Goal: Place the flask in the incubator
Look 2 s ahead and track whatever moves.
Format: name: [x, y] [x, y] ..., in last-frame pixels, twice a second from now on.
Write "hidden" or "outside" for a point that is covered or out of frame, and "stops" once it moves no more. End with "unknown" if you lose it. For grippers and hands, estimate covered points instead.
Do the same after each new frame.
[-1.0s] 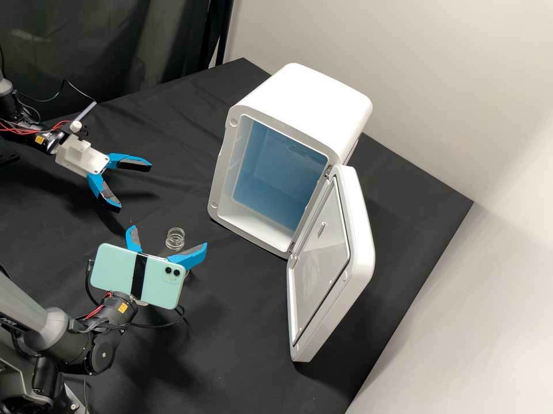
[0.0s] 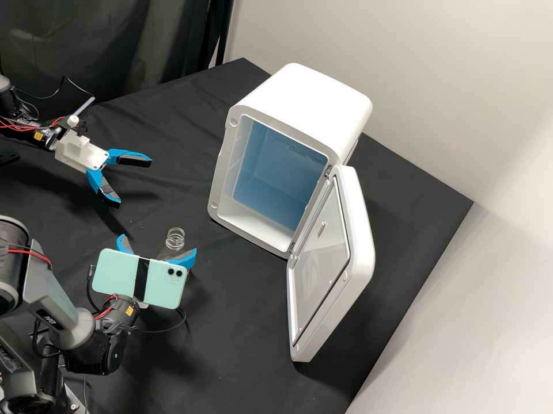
robot's right gripper: [166, 265] [172, 251] [163, 251] [159, 244] [177, 256]

